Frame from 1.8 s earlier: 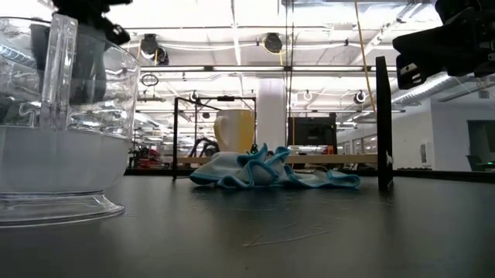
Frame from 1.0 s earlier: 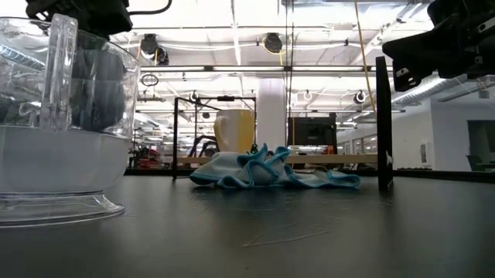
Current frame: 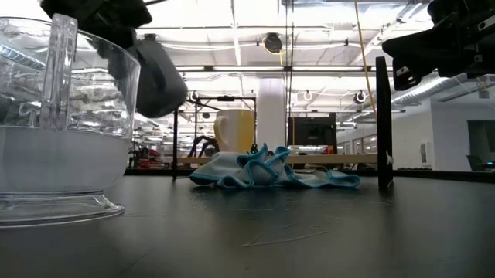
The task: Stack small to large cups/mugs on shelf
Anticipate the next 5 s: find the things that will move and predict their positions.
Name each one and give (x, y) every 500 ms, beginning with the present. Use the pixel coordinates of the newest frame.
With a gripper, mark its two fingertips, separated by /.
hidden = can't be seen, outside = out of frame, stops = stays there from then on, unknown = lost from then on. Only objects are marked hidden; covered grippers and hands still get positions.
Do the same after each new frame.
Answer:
gray mug: (151, 80) (180, 81) (210, 83) (231, 85) (239, 90) (248, 94) (260, 98) (279, 100) (271, 116) (265, 121) (261, 120)
left gripper: (142, 66)/(148, 63) (173, 68)/(179, 65) (204, 71)/(210, 68) (227, 74)/(233, 71) (238, 78)/(244, 75) (249, 81)/(255, 80) (259, 86)/(265, 84) (277, 89)/(283, 85) (272, 104)/(278, 102) (266, 109)/(271, 107) (262, 107)/(268, 105)
right gripper: (382, 45)/(384, 49) (382, 45)/(384, 49) (382, 45)/(384, 49) (382, 45)/(384, 49) (382, 45)/(384, 49) (382, 45)/(384, 49) (382, 45)/(384, 49) (382, 40)/(384, 45) (381, 34)/(384, 38) (381, 37)/(384, 42) (382, 43)/(384, 47)

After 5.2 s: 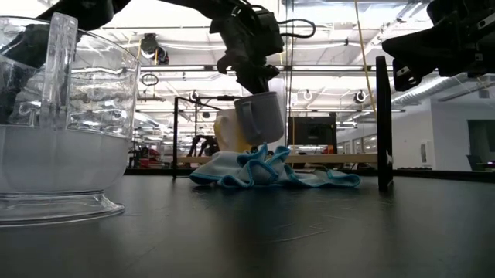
gray mug: (260, 119) (260, 120) (261, 125) (262, 128) (263, 128) (265, 129) stops
left gripper: (261, 106)/(267, 104) (261, 107)/(267, 105) (262, 112)/(268, 110) (263, 115)/(268, 114) (263, 116)/(268, 115) (264, 118)/(270, 116) (265, 118)/(270, 117) (265, 118)/(270, 117) (264, 119)/(274, 117) (261, 95)/(272, 93) (257, 55)/(265, 51)

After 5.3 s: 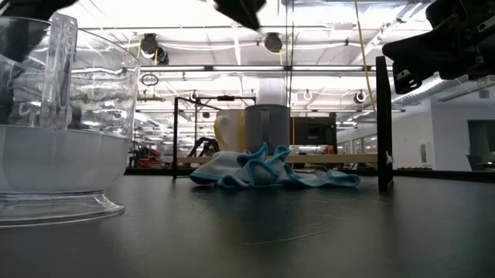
left gripper: (254, 30)/(261, 26) (200, 3)/(208, 1) (171, 31)/(175, 28) (157, 62)/(160, 58) (147, 58)/(150, 55) (132, 47)/(135, 43) (112, 48)/(115, 44) (108, 65)/(113, 60) (102, 75)/(107, 70) (92, 72)/(97, 67) (92, 72)/(97, 67)
right gripper: (382, 48)/(384, 53) (382, 49)/(384, 54) (382, 49)/(384, 54) (382, 49)/(384, 53) (382, 49)/(384, 54) (382, 48)/(384, 53) (381, 45)/(384, 49) (381, 44)/(384, 49) (381, 38)/(383, 42) (362, 22)/(364, 26) (315, 17)/(317, 21)

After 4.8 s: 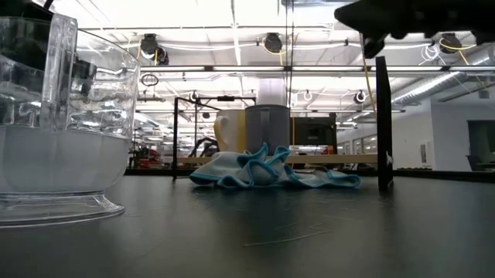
right gripper: (334, 12)/(336, 17) (285, 23)/(288, 27) (274, 38)/(277, 42) (262, 53)/(265, 56) (256, 64)/(261, 74) (271, 76)/(277, 86) (264, 72)/(270, 80) (269, 75)/(276, 83) (267, 84)/(274, 91) (266, 92)/(272, 100) (265, 103)/(270, 107)

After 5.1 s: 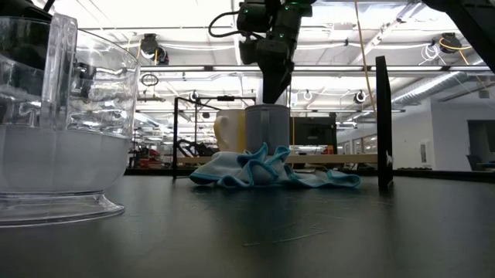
gray mug: (268, 130) (268, 130) (268, 130) (268, 130) (267, 130) (267, 130) (266, 129) (268, 130) (272, 130) (270, 131) (278, 129)
right gripper: (265, 105)/(270, 109) (267, 115)/(272, 118) (267, 116)/(273, 120) (269, 120)/(275, 123) (273, 125)/(279, 128) (274, 125)/(279, 128) (274, 126)/(279, 128) (276, 126)/(281, 127) (279, 126)/(284, 127) (276, 125)/(281, 127) (284, 123)/(289, 124)

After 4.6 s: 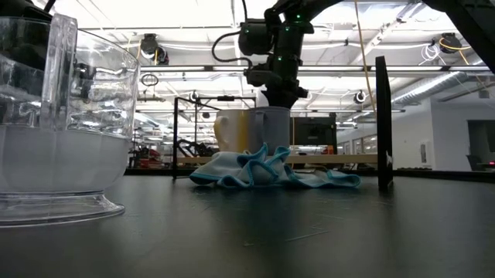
gray mug: (269, 131) (280, 129) (285, 128) (290, 127) (295, 127) (292, 131) (290, 131) (289, 131) stops
right gripper: (275, 125)/(280, 127) (286, 122)/(291, 124) (291, 122)/(296, 124) (296, 122)/(301, 124) (301, 122)/(306, 124) (298, 127)/(303, 128) (297, 127)/(301, 128) (296, 127)/(300, 128) (294, 126)/(299, 128) (290, 126)/(297, 128) (287, 121)/(299, 125)

